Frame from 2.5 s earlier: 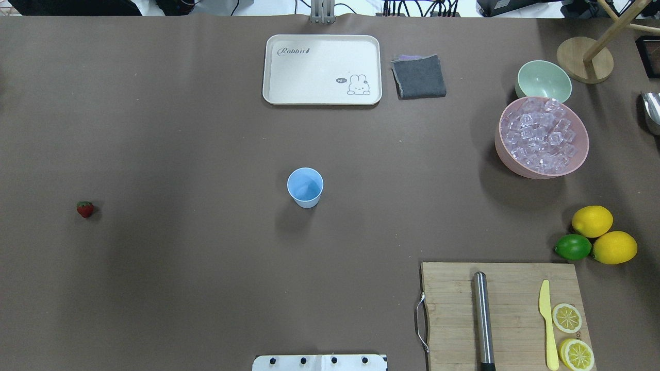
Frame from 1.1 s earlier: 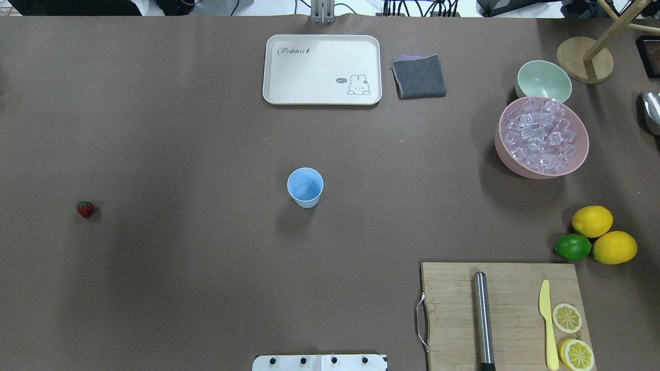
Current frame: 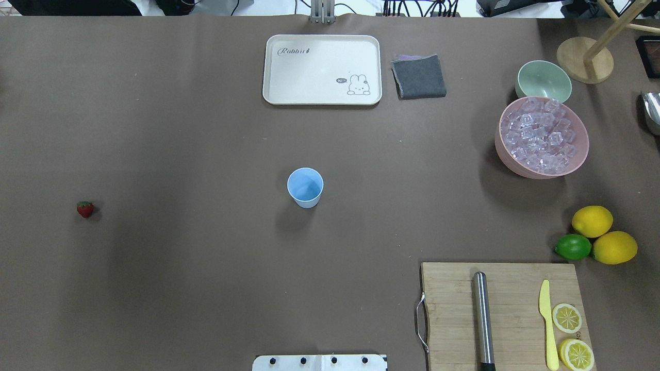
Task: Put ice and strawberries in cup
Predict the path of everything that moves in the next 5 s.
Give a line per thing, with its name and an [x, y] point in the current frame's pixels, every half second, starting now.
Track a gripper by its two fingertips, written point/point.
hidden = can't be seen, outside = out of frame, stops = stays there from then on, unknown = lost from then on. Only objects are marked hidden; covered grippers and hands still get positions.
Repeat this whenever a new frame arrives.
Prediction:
clear ice cube: [548, 111] [548, 111] [548, 111] [548, 111] [548, 111] [548, 111] [548, 111] [548, 111] [547, 111] [544, 108] [520, 101]
black robot gripper: outside outside [562, 68]/[601, 79] [546, 83]/[586, 94] [537, 97]/[576, 107] [533, 105]/[572, 115] [533, 108]/[571, 118] [538, 111]/[562, 117] [540, 112]/[553, 115] [537, 108]/[549, 111] [513, 103]/[525, 106]

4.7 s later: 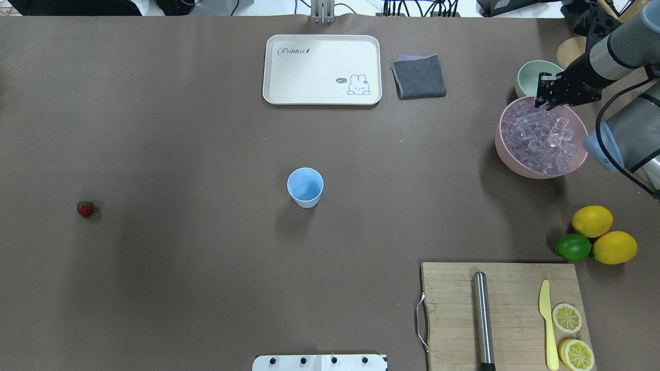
clear ice cube: [542, 106] [510, 99] [474, 94] [397, 112] hidden hidden hidden hidden hidden hidden hidden
black robot gripper: [536, 107]/[548, 110] [503, 101]/[515, 104] [467, 96]/[479, 101] [389, 115]/[402, 119] [340, 143]/[353, 146] [302, 174]/[316, 176] [294, 180]/[307, 182] [298, 180]/[314, 182] [293, 180]/[327, 183] [359, 155]/[393, 156] [424, 130]/[459, 128]

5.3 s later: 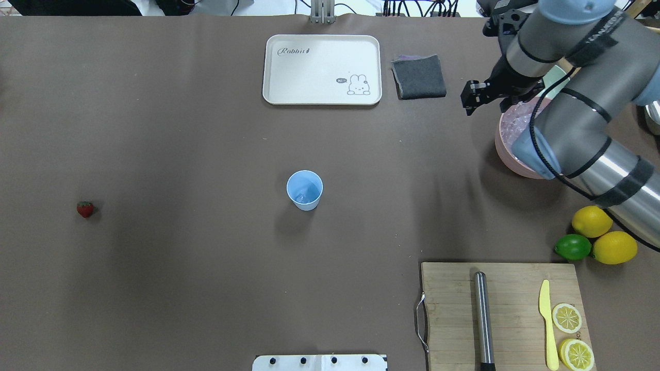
clear ice cube: hidden [532, 149] [532, 149] [532, 149] [532, 149] [532, 148] [531, 147] [518, 135] [474, 114] [403, 118] [343, 145]
black robot gripper: [468, 113]/[503, 110] [519, 135]/[551, 128] [536, 147]/[567, 139] [529, 152]/[559, 144] [525, 153]/[552, 147] [525, 152]/[547, 147] [526, 151]/[542, 147] [513, 138]/[525, 135] [468, 117]/[481, 117] [396, 122]/[410, 123] [335, 149]/[349, 151]

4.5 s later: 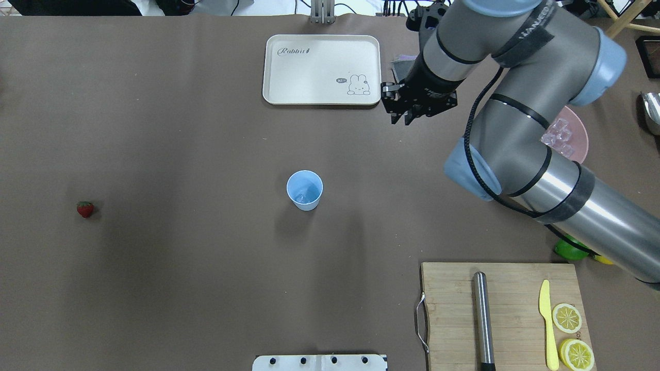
clear ice cube: [401, 118] [342, 146] hidden hidden hidden hidden hidden hidden [309, 193] stops
black robot gripper: [394, 123]/[407, 124] [334, 150]/[347, 152] [300, 185]/[313, 187] [297, 190]/[311, 192] [297, 191]/[312, 193] [293, 191]/[312, 194] [308, 176]/[338, 179] [328, 158]/[370, 161] [377, 136]/[425, 136] [460, 135]/[504, 129] [517, 141]/[555, 133]

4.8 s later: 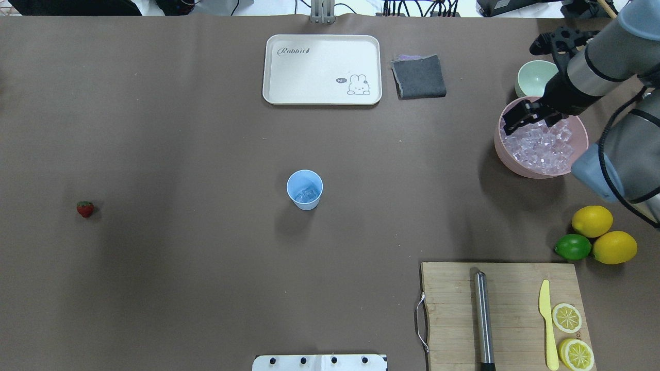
black robot gripper: [507, 134]/[550, 126] [530, 152]/[563, 143] [544, 163]/[571, 154] [544, 163]/[571, 154] [547, 163]/[570, 155] [542, 162]/[564, 156] [541, 163]/[562, 157] [542, 164]/[562, 158] [543, 165]/[561, 160] stops

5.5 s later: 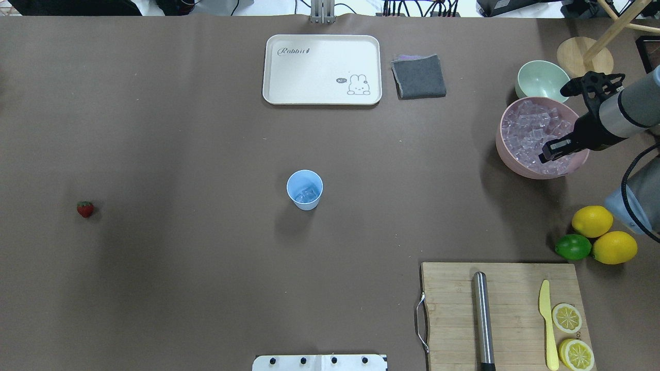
clear ice cube: [549, 164] [512, 140] [476, 117] [410, 129] [337, 149] [303, 169] [306, 171] hidden hidden hidden [306, 192]
black robot gripper: [542, 162]/[554, 159] [506, 139]/[519, 137] [470, 116]/[484, 115] [403, 128]/[418, 129] [328, 148]/[344, 151] [296, 166]/[310, 169] [299, 168]/[313, 171] [297, 186]/[312, 189] [312, 176]/[338, 178] [329, 162]/[368, 164] [338, 155]/[385, 156]

